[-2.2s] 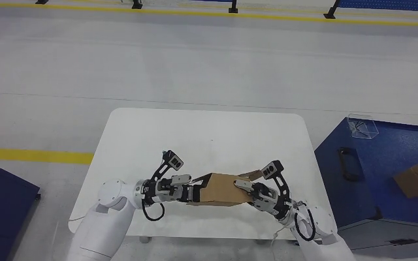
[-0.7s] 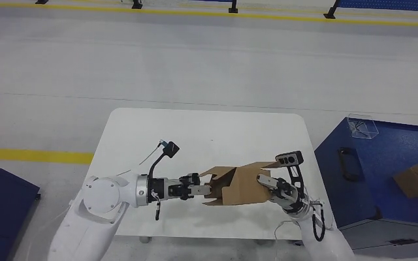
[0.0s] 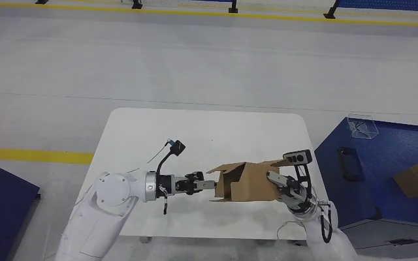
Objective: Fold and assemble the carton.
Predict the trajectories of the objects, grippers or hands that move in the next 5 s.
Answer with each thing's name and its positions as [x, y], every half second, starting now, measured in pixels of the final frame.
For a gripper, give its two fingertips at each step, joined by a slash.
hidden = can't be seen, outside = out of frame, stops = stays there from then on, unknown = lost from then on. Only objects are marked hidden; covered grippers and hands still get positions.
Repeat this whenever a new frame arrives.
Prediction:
brown cardboard carton: [250, 182] [244, 183] [239, 183] [233, 184] [232, 179] [238, 185] [238, 202] [240, 206] [239, 206] [241, 204] [250, 192]
robot's left gripper: [207, 181]/[216, 185] [186, 167]/[192, 176] [191, 174]/[212, 190] [195, 179]/[214, 201] [193, 177]/[212, 200] [181, 169]/[178, 190] [181, 169]/[200, 190] [194, 179]/[217, 206] [197, 181]/[221, 208] [200, 181]/[223, 209] [184, 179]/[204, 209]
robot's right gripper: [267, 173]/[266, 173] [260, 170]/[259, 170] [253, 179]/[252, 179] [245, 181]/[245, 181] [243, 174]/[243, 174] [252, 175]/[251, 175] [251, 189]/[251, 189] [253, 191]/[252, 192] [252, 192]/[251, 192] [252, 191]/[251, 191] [265, 176]/[265, 176]

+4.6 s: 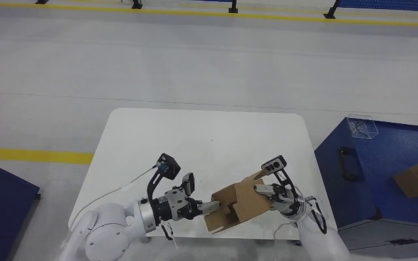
brown cardboard carton: [241, 203] [249, 193] [246, 200] [245, 204] [243, 199] [242, 197] [239, 199] [236, 202] [239, 194] [242, 187] [247, 191]
robot's left gripper: [198, 179]/[221, 207] [184, 181]/[204, 212] [197, 183]/[218, 218] [204, 186]/[227, 221] [202, 183]/[226, 214] [193, 174]/[215, 208] [195, 177]/[222, 208] [202, 181]/[228, 212] [204, 177]/[229, 210] [198, 168]/[219, 204] [200, 162]/[230, 206]
robot's right gripper: [254, 187]/[254, 187] [266, 176]/[265, 176] [260, 185]/[260, 185] [258, 188]/[257, 188] [257, 184]/[256, 184] [250, 184]/[250, 184] [251, 187]/[251, 187] [248, 190]/[247, 190] [253, 182]/[252, 182] [255, 174]/[255, 174] [263, 178]/[263, 179]

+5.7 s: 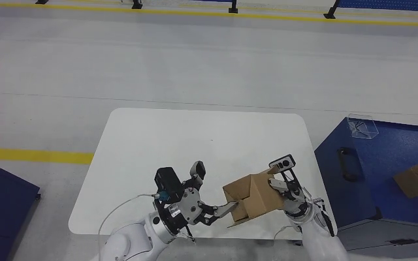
brown cardboard carton: [254, 196] [257, 193] [260, 189] [263, 188] [262, 192] [260, 196] [257, 195] [257, 188] [257, 181] [257, 169] [236, 176]
robot's left gripper: [207, 163]/[239, 207] [193, 160]/[227, 205] [205, 174]/[242, 229] [210, 183]/[246, 245] [207, 172]/[244, 223] [213, 173]/[249, 223] [211, 170]/[248, 214] [208, 166]/[246, 210] [195, 165]/[234, 213] stops
robot's right gripper: [269, 181]/[268, 181] [275, 176]/[274, 176] [277, 176]/[277, 176] [282, 168]/[281, 168] [280, 182]/[279, 182] [276, 186]/[275, 186] [272, 189]/[272, 189] [272, 181]/[271, 181] [273, 167]/[272, 167] [249, 164]/[249, 164] [228, 169]/[229, 169]

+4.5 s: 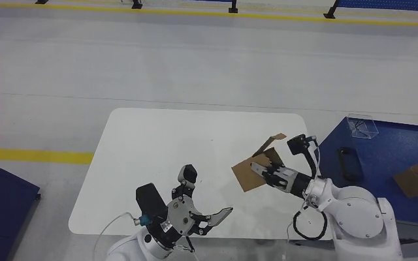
brown cardboard carton: [257, 169] [236, 176] [230, 177] [223, 178] stops
robot's left gripper: [196, 165]/[234, 213] [196, 165]/[234, 213] [195, 165]/[234, 213] [196, 165]/[234, 213] [178, 158]/[220, 188] [181, 158]/[210, 180] [194, 156]/[221, 180] [195, 157]/[222, 180] [191, 155]/[220, 177] [192, 156]/[220, 178] [205, 154]/[232, 180]
robot's right gripper: [249, 164]/[249, 164] [228, 169]/[229, 169] [218, 174]/[240, 165] [248, 157]/[268, 144] [249, 158]/[270, 145] [235, 169]/[256, 148] [229, 174]/[248, 151] [225, 177]/[243, 154] [225, 175]/[243, 151] [225, 181]/[241, 155] [231, 181]/[246, 152]

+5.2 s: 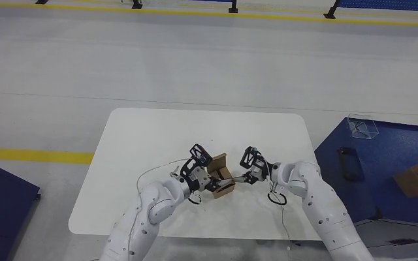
brown cardboard carton: [221, 180] [222, 180] [230, 175] [227, 174] [227, 175] [227, 175] [228, 174] [229, 174] [231, 175] [228, 190] [229, 198]
robot's left gripper: [209, 156]/[233, 183] [213, 153]/[235, 182] [221, 162]/[236, 198] [220, 159]/[240, 192] [201, 147]/[228, 173] [204, 150]/[228, 175] [209, 148]/[234, 174] [216, 150]/[233, 167] [227, 160]/[227, 160] [218, 183]/[219, 183] [220, 182]/[246, 202]
robot's right gripper: [233, 182]/[247, 153] [230, 184]/[244, 155] [233, 183]/[247, 155] [232, 179]/[246, 150] [235, 172]/[253, 148] [230, 176]/[247, 151] [234, 168]/[252, 144] [243, 165]/[262, 142] [243, 166]/[262, 143] [237, 173]/[254, 148] [241, 174]/[258, 149]

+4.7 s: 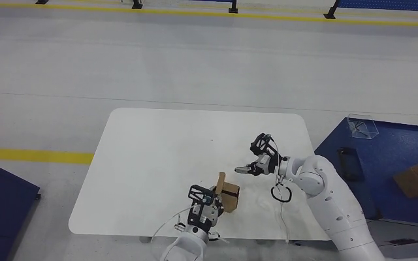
brown cardboard carton: [227, 196] [230, 198] [233, 198] [234, 199] [235, 199] [233, 199] [232, 200] [232, 201] [233, 201] [235, 199] [236, 198]
robot's left gripper: [218, 188]/[220, 189] [223, 181]/[254, 213] [233, 183]/[262, 220] [239, 187]/[265, 224] [240, 189]/[265, 226] [239, 190]/[265, 227] [239, 192]/[265, 229] [238, 192]/[263, 229] [234, 180]/[260, 217] [217, 182]/[237, 218] [226, 189]/[241, 214]
robot's right gripper: [235, 172]/[251, 147] [246, 178]/[263, 153] [242, 193]/[256, 165] [239, 186]/[254, 160] [246, 183]/[259, 157] [242, 191]/[254, 163] [240, 193]/[252, 165] [239, 192]/[252, 164] [242, 185]/[256, 158] [246, 176]/[263, 154] [246, 176]/[263, 154]

